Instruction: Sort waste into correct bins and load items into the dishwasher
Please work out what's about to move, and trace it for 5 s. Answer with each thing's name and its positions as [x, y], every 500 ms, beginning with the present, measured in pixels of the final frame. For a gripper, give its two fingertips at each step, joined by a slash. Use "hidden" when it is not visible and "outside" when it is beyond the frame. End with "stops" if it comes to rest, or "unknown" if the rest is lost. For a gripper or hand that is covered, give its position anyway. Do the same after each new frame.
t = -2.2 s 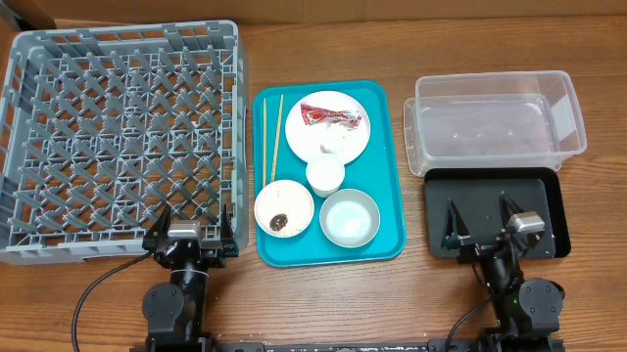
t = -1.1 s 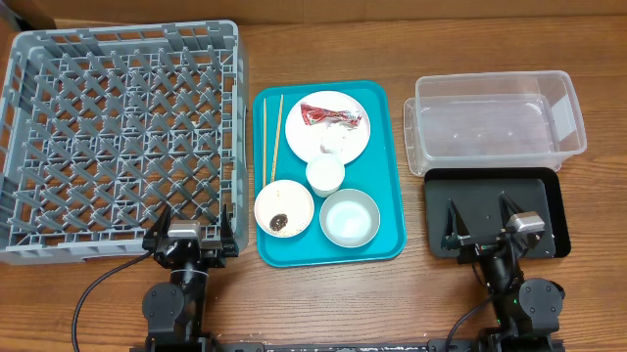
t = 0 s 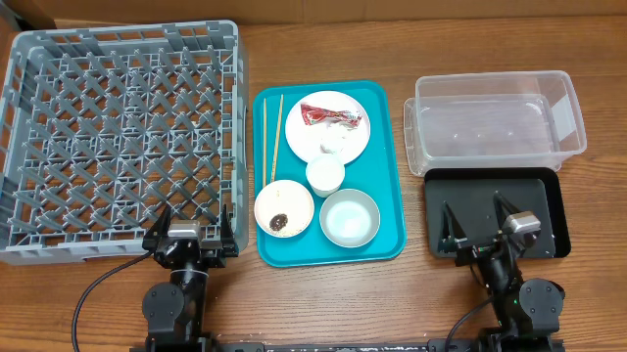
red snack wrapper: [330, 116] [330, 116] [330, 116] [330, 116] [330, 116] [330, 119] [331, 127] [387, 125] [443, 122] [465, 121] [465, 121]
crumpled white napkin: [334, 138] [334, 138] [334, 138] [334, 138] [334, 138] [333, 139] [330, 141] [387, 142] [444, 142] [467, 143] [467, 143]
robot's right gripper: [444, 204]/[492, 195] [439, 212]/[485, 195] [401, 117]/[439, 108] [313, 88]/[351, 85] [317, 96]/[352, 125] [329, 108]/[357, 136] [336, 122]/[336, 122] [442, 65]/[442, 65] [456, 99]/[476, 115] [377, 131]/[413, 138] [326, 170]/[355, 174]

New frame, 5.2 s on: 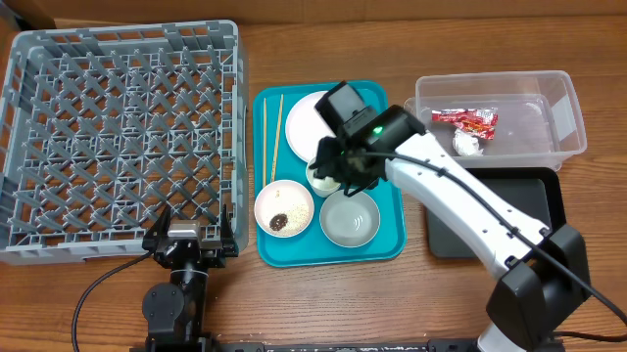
pale pink bowl: [284, 208] [284, 208] [284, 208] [284, 208] [284, 208] [284, 208] [283, 206] [285, 203] [291, 203] [296, 204] [298, 204]
white cup: [325, 175] [325, 175] [325, 175] hidden hidden hidden hidden [326, 174] [332, 173] [336, 172] [339, 172]
brown food scrap: [278, 222] [278, 222] [278, 222] [278, 222] [278, 222] [279, 222] [281, 221] [283, 218] [289, 220] [294, 222] [296, 221]
white rice: [286, 213] [286, 213] [286, 213] [286, 213] [286, 213] [286, 213] [286, 211] [288, 209] [294, 209] [298, 210] [300, 209]
robot's right gripper: [318, 172]/[347, 178] [299, 218]/[322, 225] [298, 220]/[318, 229] [273, 207]/[291, 210] [258, 180]/[280, 183] [260, 191]/[277, 194] [259, 194]/[276, 197] [255, 194]/[273, 196] [265, 217]/[279, 217] [273, 216]/[283, 215] [274, 212]/[284, 209]

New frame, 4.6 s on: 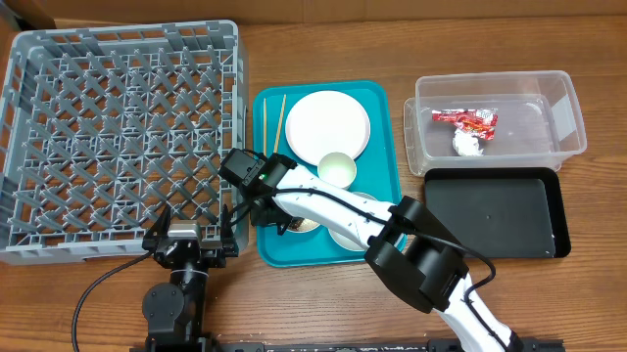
pale pink bowl: [297, 204] [299, 203] [297, 193] [296, 189] [313, 167] [380, 166] [442, 192] [457, 194] [461, 196] [473, 186] [474, 181]
brown food scrap: [295, 222] [296, 221] [293, 210] [292, 205] hidden [370, 179] [435, 202] [454, 200] hidden hidden [502, 200]
white rice: [299, 210] [301, 209] [299, 199] hidden hidden [381, 171] [444, 198] [464, 203] [471, 212] [483, 227] [477, 222]
robot's right gripper: [273, 215]/[283, 214] [276, 211]/[284, 208] [276, 201]/[277, 200] [274, 194]/[274, 194] [286, 169]/[287, 168] [348, 157]/[348, 157] [411, 181]/[411, 181] [435, 183]/[435, 183] [457, 189]/[457, 189] [478, 177]/[478, 177] [482, 170]/[482, 170]

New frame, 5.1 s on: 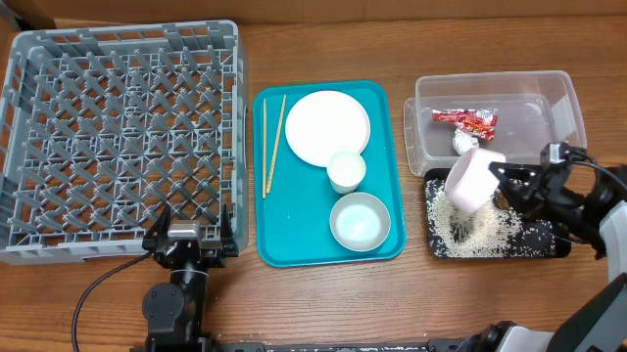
pale pink bowl: [474, 180] [489, 180] [481, 171] [396, 188] [308, 210] [291, 216] stops
robot's right gripper: [488, 168]/[488, 168] [509, 167]/[509, 167] [488, 165]/[488, 165] [360, 173]/[360, 173] [283, 215]/[283, 215] [273, 216]/[276, 215] [275, 216]/[283, 212] [319, 172]/[330, 172] [326, 196]/[339, 198] [321, 197]/[343, 200] [342, 174]/[363, 178]

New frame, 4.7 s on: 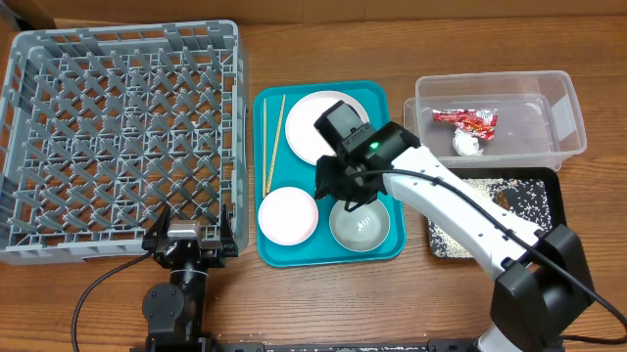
white cup: hidden [346, 171] [348, 172] [350, 148] [345, 121] [335, 118] [325, 124] [316, 131] [306, 139] [297, 146] [275, 134]
robot's left gripper: [169, 208]/[222, 206] [169, 208]/[222, 206] [169, 208]/[222, 206] [159, 201]/[215, 198] [171, 163]/[224, 162] [265, 152]/[282, 131] [292, 161]/[289, 133] [295, 162]/[291, 139] [297, 162]/[294, 142] [297, 162]/[294, 139] [297, 157]/[294, 142]
robot's right gripper: [319, 189]/[344, 193] [349, 169]/[370, 174] [362, 178]/[370, 179] [371, 174]/[371, 174] [366, 121]/[366, 121] [358, 123]/[358, 123] [332, 134]/[332, 134] [327, 132]/[327, 132] [307, 147]/[307, 147] [304, 151]/[304, 151] [302, 152]/[302, 152]

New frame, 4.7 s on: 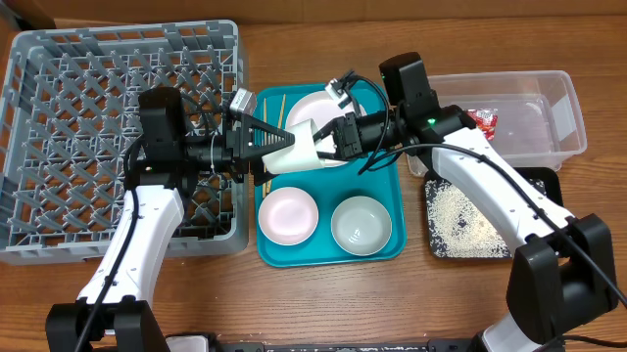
white cup: [293, 149] [263, 125] [233, 101] [191, 81] [170, 71] [157, 86] [154, 143] [164, 198] [181, 210] [181, 209] [185, 215]
robot's left gripper: [297, 160]/[294, 138] [297, 157]/[294, 142] [260, 112]/[258, 112] [172, 84]/[169, 82] [154, 72]/[148, 58] [142, 96]/[149, 74] [138, 171]/[167, 154] [144, 203]/[172, 188] [161, 213]/[190, 200] [161, 212]/[189, 199] [161, 216]/[195, 201]
robot's right gripper: [302, 151]/[302, 151] [299, 152]/[303, 152] [338, 130]/[348, 137] [354, 143]/[378, 152] [361, 147]/[396, 158] [365, 151]/[401, 162] stops

